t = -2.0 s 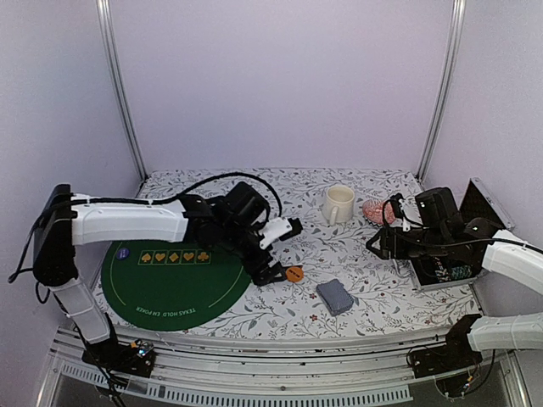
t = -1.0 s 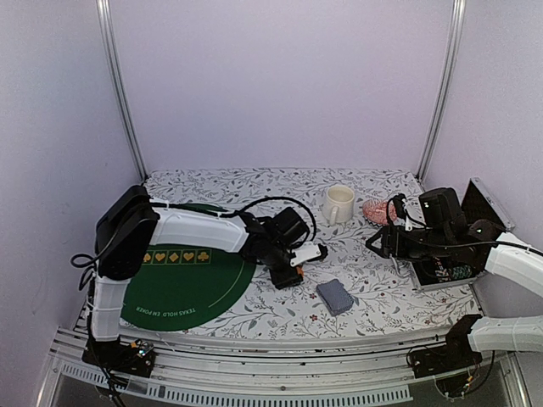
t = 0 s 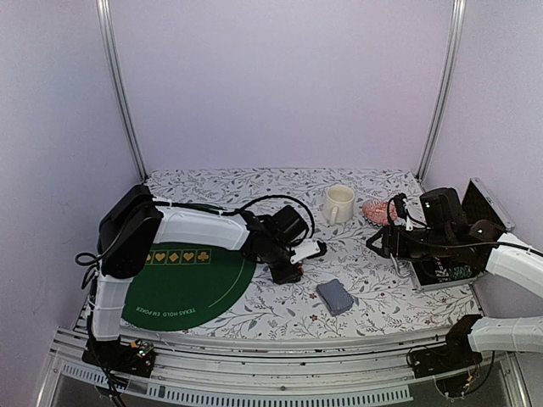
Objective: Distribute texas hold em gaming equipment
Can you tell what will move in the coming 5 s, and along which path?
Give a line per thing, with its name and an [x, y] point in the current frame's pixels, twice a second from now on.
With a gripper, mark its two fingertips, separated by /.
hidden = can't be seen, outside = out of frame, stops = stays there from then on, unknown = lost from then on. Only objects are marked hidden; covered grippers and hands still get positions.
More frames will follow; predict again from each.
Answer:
orange big blind button: [294, 274] hidden hidden hidden hidden hidden hidden hidden hidden [240, 265] [240, 265]
robot's left gripper: [292, 267]/[296, 280] [291, 269]/[296, 281] [280, 266]/[282, 271] [249, 242]/[265, 259] [251, 240]/[269, 255] [251, 242]/[265, 252] [249, 244]/[264, 254] [248, 246]/[259, 253] [227, 264]/[238, 270] [214, 271]/[227, 278] [242, 252]/[251, 257]

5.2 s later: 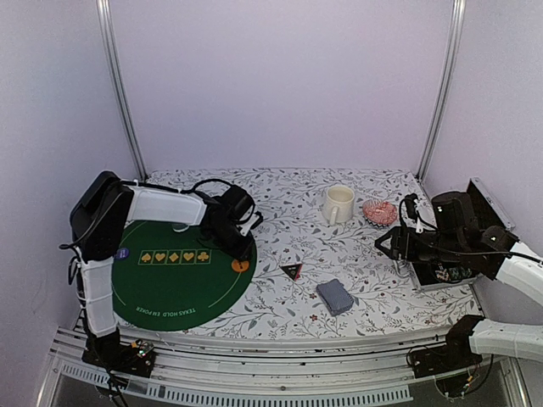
orange big blind button: [240, 265] [213, 286] [207, 294] stops
robot's left gripper: [240, 255]/[248, 259] [212, 281]/[220, 285] [208, 276]/[219, 281] [213, 244]/[229, 251] [210, 240]/[231, 253] [205, 228]/[228, 245] [198, 222]/[222, 240] [199, 223]/[223, 241] [192, 219]/[217, 234] [179, 207]/[206, 215] [179, 193]/[205, 200]
robot's right gripper: [375, 244]/[394, 247] [373, 247]/[392, 250] [373, 246]/[392, 250] [367, 243]/[385, 247] [349, 253]/[369, 258] [338, 271]/[365, 274] [338, 271]/[371, 271] [359, 250]/[391, 253] [396, 224]/[426, 229] [413, 224]/[442, 226] [414, 223]/[442, 223]

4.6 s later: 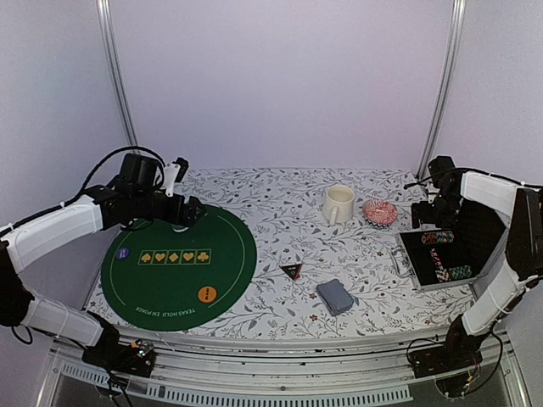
robot's left gripper: [179, 203]/[205, 211] [181, 190]/[206, 197] [178, 181]/[203, 186] [177, 182]/[203, 188] [178, 183]/[204, 189] [178, 184]/[203, 190] [180, 185]/[204, 191] stops
robot's right gripper: [414, 226]/[442, 227] [414, 222]/[442, 222] [419, 227]/[443, 224] [420, 227]/[439, 225] [425, 236]/[438, 234] stops

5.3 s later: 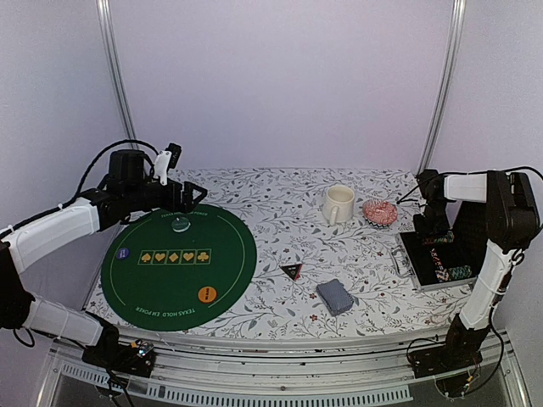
red and black chip stack: [428, 238] [428, 238] [427, 233] [395, 219] [319, 215] [288, 219] [282, 220] [280, 219] [280, 218] [280, 218] [273, 222]
robot's left gripper: [182, 187]/[206, 193] [182, 187]/[206, 193] [183, 187]/[206, 193] [191, 187]/[210, 194] [252, 202]/[261, 238] [275, 204]/[284, 234] [278, 209]/[286, 231] [280, 212]/[285, 226] [281, 210]/[287, 225] [281, 211]/[286, 224] [277, 215]/[282, 227]
robot's right gripper: [421, 238]/[436, 236] [422, 239]/[434, 238] [421, 236]/[432, 236] [404, 210]/[416, 211] [308, 212]/[317, 213] [280, 215]/[288, 219] [273, 215]/[281, 220] [272, 213]/[279, 218] stops

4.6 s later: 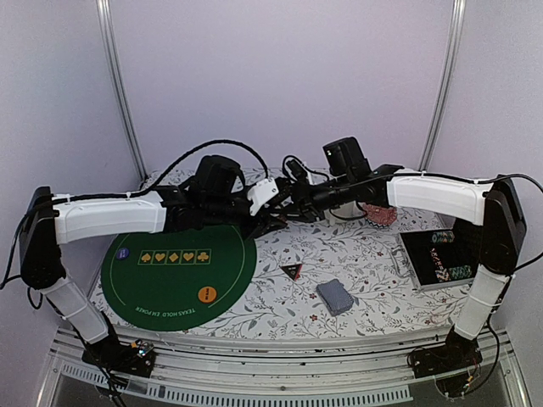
red and black chip stack: [280, 218] [271, 224] [259, 226] hidden hidden hidden hidden hidden hidden hidden hidden
robot's left gripper: [280, 212]/[285, 224] [274, 218]/[279, 230] [259, 227]/[265, 238] [198, 224]/[207, 228] [148, 222]/[158, 222] [147, 228]/[156, 227] [149, 229]/[158, 228] [149, 230]/[158, 228] [135, 232]/[145, 229] [130, 237]/[140, 234] [130, 237]/[139, 234]
robot's right gripper: [270, 212]/[277, 217] [268, 214]/[277, 220] [271, 214]/[281, 221] [292, 203]/[304, 209] [325, 188]/[340, 190] [332, 193]/[348, 192] stops

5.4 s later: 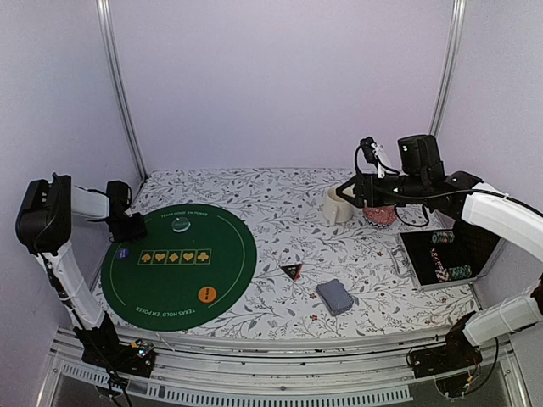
robot's left gripper: [128, 237]/[143, 232] [121, 233]/[144, 225] [111, 194]/[138, 187] [131, 183]/[157, 179] [133, 183]/[160, 179] [135, 184]/[161, 180] [136, 184]/[162, 181] [138, 185]/[163, 182] [139, 185]/[164, 183] stops
robot's right gripper: [337, 192]/[353, 191] [340, 192]/[359, 191] [402, 181]/[427, 186] [430, 221]/[455, 223] [433, 236]/[450, 236] [434, 235]/[448, 234] stops

